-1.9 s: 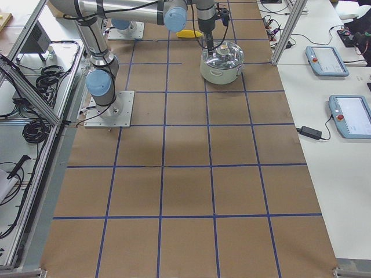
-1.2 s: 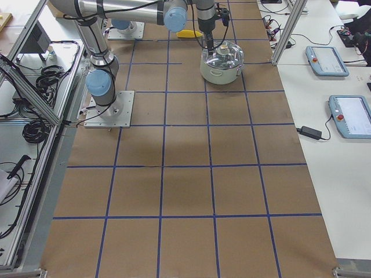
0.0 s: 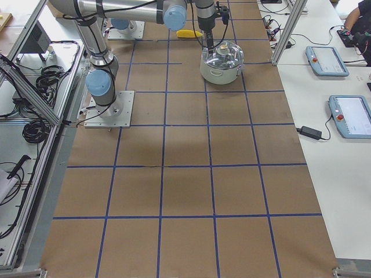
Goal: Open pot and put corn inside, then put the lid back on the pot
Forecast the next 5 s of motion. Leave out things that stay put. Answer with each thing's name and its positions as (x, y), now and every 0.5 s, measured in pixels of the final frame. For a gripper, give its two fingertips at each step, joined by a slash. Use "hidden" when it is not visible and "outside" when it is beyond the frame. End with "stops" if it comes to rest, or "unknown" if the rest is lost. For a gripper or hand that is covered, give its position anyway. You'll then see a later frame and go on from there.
glass pot lid: (223, 54) (223, 54) (223, 54) (223, 54) (223, 54) (223, 54) (223, 51) (224, 46) (221, 41) (217, 36) (214, 38)
robot's left gripper: outside outside outside outside outside outside outside outside/(197, 4) (193, 14)/(193, 22) (189, 25)/(189, 32) (187, 31)/(186, 37)
robot's right gripper: (209, 41)/(211, 53) (210, 38)/(212, 50) (216, 31)/(218, 42) (221, 37)/(223, 48) (223, 43)/(225, 53) (223, 45)/(225, 54) (224, 47)/(225, 53) (224, 43)/(226, 48) (224, 31)/(226, 36) (219, 27)/(221, 32) (213, 30)/(214, 36)

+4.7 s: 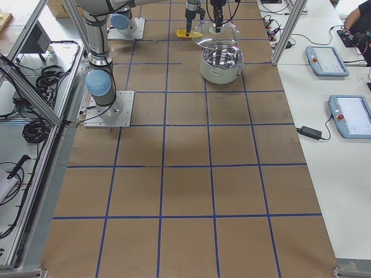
glass pot lid: (216, 35) (213, 40) (210, 45) (211, 50) (211, 52) (211, 52) (210, 52) (210, 52) (210, 52) (211, 51) (213, 46)
yellow corn cob: (190, 34) (191, 33) (193, 31) (204, 25) (213, 27) (220, 34) (227, 42) (225, 48) (223, 55) (221, 60) (221, 60)
robot's left gripper: (188, 28)/(188, 35) (187, 32)/(186, 37) (189, 32)/(189, 35) (202, 24)/(202, 26) (212, 22)/(212, 23) (218, 34)/(219, 36) (222, 44)/(222, 46) (222, 51)/(222, 53) (222, 46)/(223, 53) (222, 28)/(224, 35) outside/(211, 2)
robot's right gripper: (217, 27)/(218, 33) (213, 32)/(214, 38) (211, 36)/(212, 42) (213, 42)/(213, 48) stops

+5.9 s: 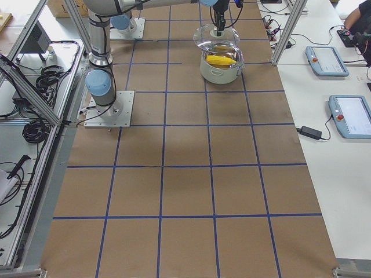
glass pot lid: (216, 37) (219, 42) (221, 47) (224, 51) stops
robot's right gripper: (218, 31)/(219, 36) (224, 41)/(226, 46) (226, 46)/(228, 51) (225, 45)/(227, 51) (225, 46)/(226, 51) (225, 46)/(226, 52) (225, 47)/(226, 52) (224, 47)/(226, 52) (224, 47)/(226, 53) (224, 44)/(227, 54) (225, 39)/(228, 48)

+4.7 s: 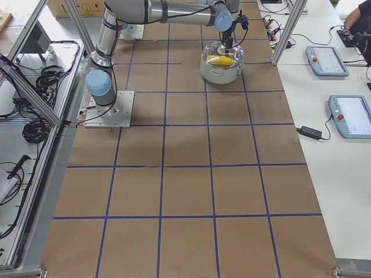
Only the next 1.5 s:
robot's right gripper: (224, 44)/(227, 53) (224, 36)/(226, 46) (216, 32)/(218, 42) (209, 37)/(210, 48)

